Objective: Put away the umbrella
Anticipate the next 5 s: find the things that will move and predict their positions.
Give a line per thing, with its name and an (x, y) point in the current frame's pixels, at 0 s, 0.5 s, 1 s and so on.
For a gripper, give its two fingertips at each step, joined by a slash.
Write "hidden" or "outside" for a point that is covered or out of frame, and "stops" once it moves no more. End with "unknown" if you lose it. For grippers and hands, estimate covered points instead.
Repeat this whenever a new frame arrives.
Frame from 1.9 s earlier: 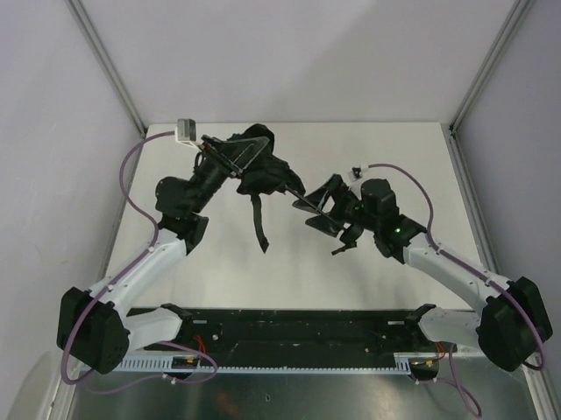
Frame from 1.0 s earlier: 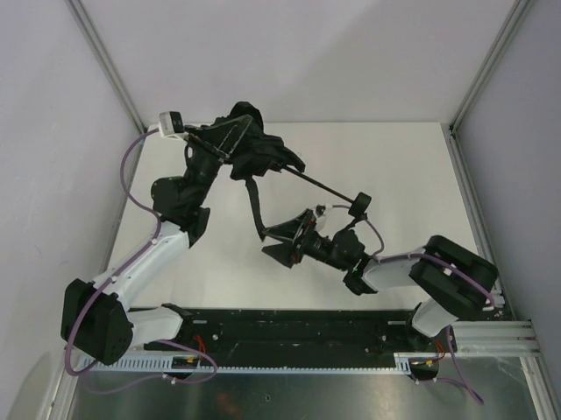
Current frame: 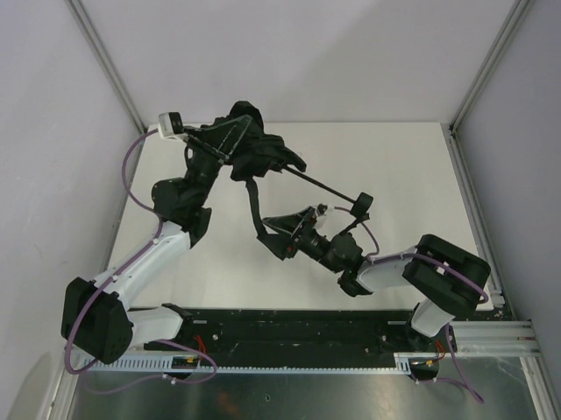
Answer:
black folding umbrella: (267, 157) (268, 157) (269, 158) (271, 165) (277, 217) (268, 202) (254, 177) (251, 164) (250, 149) (251, 143) (253, 145)
robot's left gripper: (256, 115)/(249, 115) (254, 114)/(246, 114) (258, 115)/(248, 115) (267, 123)/(256, 123) (298, 191)/(294, 189) (284, 176)/(277, 183) (253, 135)/(253, 145) (240, 122)/(243, 130) (229, 107)/(232, 113) stops
robot's right gripper: (262, 219)/(258, 234) (259, 222)/(256, 230) (253, 233)/(251, 238) (266, 219)/(266, 219) (297, 210)/(297, 210) (265, 254)/(265, 254) (262, 222)/(270, 237) (272, 215)/(269, 243) (280, 209)/(273, 236) (274, 207)/(265, 235) (260, 211)/(256, 224)

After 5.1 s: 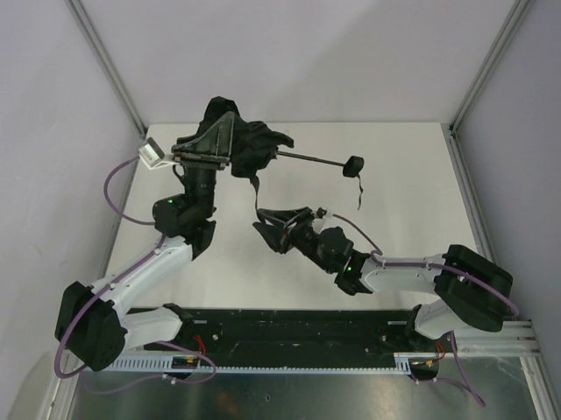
black folding umbrella: (254, 146) (256, 152) (263, 186) (269, 214) (269, 230) (264, 248) (258, 261) (252, 264) (248, 266) (249, 262) (254, 254)
robot's left gripper: (230, 108)/(230, 111) (232, 114)/(229, 116) (244, 144)/(236, 146) (263, 185)/(258, 182) (259, 209)/(264, 199) (262, 240)/(271, 231) (253, 263)/(265, 257) (248, 264)/(260, 261) (249, 260)/(261, 258) (250, 250)/(262, 247) (252, 240)/(262, 234)
robot's right gripper: (258, 210)/(254, 222) (260, 206)/(259, 207) (284, 175)/(284, 175) (295, 156)/(295, 156) (266, 202)/(266, 202) (257, 236)/(257, 236) (246, 265)/(246, 265) (237, 268)/(237, 268) (236, 266)/(236, 266) (235, 260)/(235, 260) (240, 252)/(240, 252)

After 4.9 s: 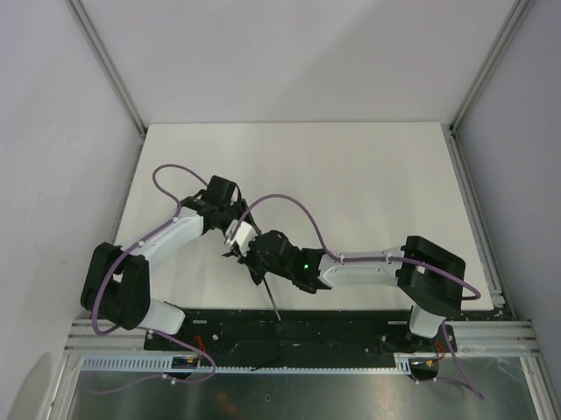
black folding umbrella: (253, 255) (260, 250) (265, 243) (267, 224) (266, 202) (260, 210) (258, 211) (257, 212) (256, 213) (264, 212) (268, 210)
robot's left gripper: (251, 241)/(262, 235) (258, 232)/(267, 223) (257, 237)/(265, 228) (266, 189)/(272, 183) (265, 171)/(269, 170) (262, 175)/(264, 175) (261, 178)/(263, 175) (258, 184)/(262, 179) (257, 188)/(261, 181) (260, 189)/(267, 178) (266, 181)/(268, 176)
robot's right gripper: (239, 252)/(239, 252) (251, 246)/(251, 246) (256, 253)/(256, 252) (256, 264)/(264, 251) (286, 203)/(308, 182) (248, 217)/(270, 195) (230, 211)/(257, 188) (239, 210)/(254, 195) (240, 209)/(250, 200) (241, 213)/(249, 205) (246, 205)/(250, 200)

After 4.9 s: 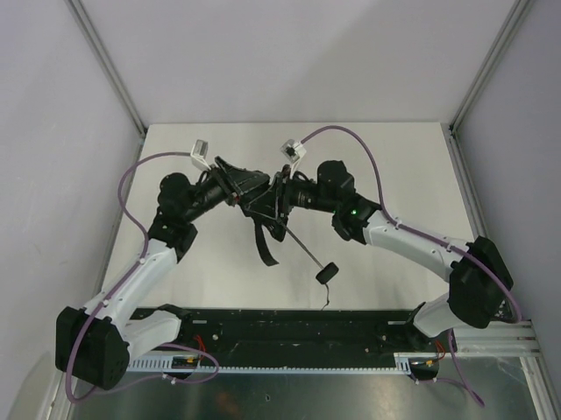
black folding umbrella: (268, 210) (269, 211) (269, 211) (265, 211) (264, 212) (268, 209) (269, 204) (256, 176) (247, 152) (246, 147) (251, 148)
robot's left gripper: (266, 182)/(269, 176) (266, 181)/(268, 177) (267, 184)/(269, 180) (261, 188)/(264, 181) (262, 185)/(263, 177) (264, 179)/(264, 178) (264, 174)/(263, 173) (243, 144)/(242, 146) (227, 113)/(225, 116) (228, 112)/(225, 115) (232, 114)/(230, 117)
robot's right gripper: (245, 206)/(251, 201) (248, 206)/(252, 202) (247, 219)/(256, 208) (245, 215)/(249, 212) (243, 214)/(245, 213) (248, 209)/(246, 210) (261, 200)/(263, 197) (339, 150)/(350, 161) (289, 197)/(292, 224) (265, 197)/(263, 224) (267, 196)/(265, 210)

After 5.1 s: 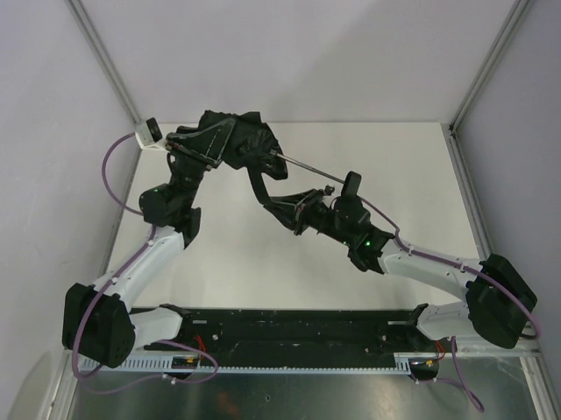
black folding umbrella: (253, 149) (273, 168) (281, 214) (277, 227) (275, 231) (272, 235) (270, 240) (262, 247) (261, 225) (246, 204) (228, 184)
robot's left gripper: (235, 115)/(232, 118) (262, 132)/(255, 131) (276, 187)/(274, 182) (268, 199)/(269, 193) (269, 210)/(272, 204) (267, 215)/(270, 208) (266, 225)/(270, 217) (254, 242)/(257, 234) (255, 234)/(258, 226) (250, 200)/(252, 191) (207, 155)/(214, 151)
robot's right gripper: (265, 199)/(265, 204) (273, 180)/(273, 180) (287, 169)/(287, 169) (275, 190)/(275, 190) (257, 221)/(257, 221) (255, 230)/(255, 230) (251, 235)/(251, 235) (243, 247)/(243, 247) (243, 256)/(244, 255) (245, 282)/(251, 269) (303, 223)/(314, 222)

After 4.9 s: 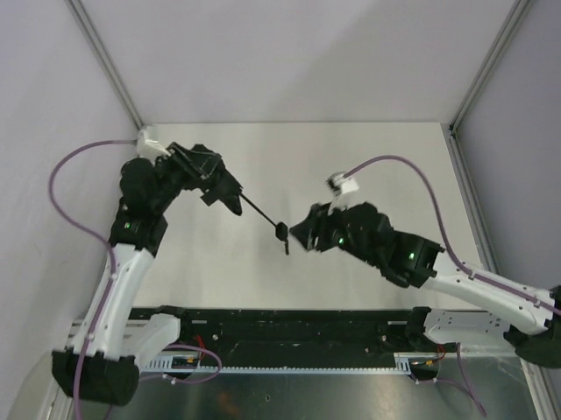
black folding umbrella: (224, 185) (251, 178) (268, 232) (276, 244) (284, 255) (325, 227) (367, 198) (403, 169) (412, 148) (412, 143) (412, 143)
robot's left gripper: (212, 158)/(218, 154) (250, 156)/(260, 160) (272, 213)/(280, 217) (294, 215)/(297, 221) (299, 239)/(298, 244) (288, 216)/(290, 230) (258, 191)/(262, 199) (251, 173)/(265, 176) (204, 168)/(233, 166) (186, 173)/(218, 170) (205, 187)/(237, 192)
robot's right gripper: (290, 229)/(302, 225) (327, 233)/(337, 235) (336, 238)/(345, 240) (296, 268)/(309, 250) (280, 267)/(286, 250) (273, 263)/(275, 255) (305, 213)/(310, 212) (393, 166)/(397, 175) (405, 138)/(408, 146) (413, 144)/(430, 163) (349, 200)/(379, 205)

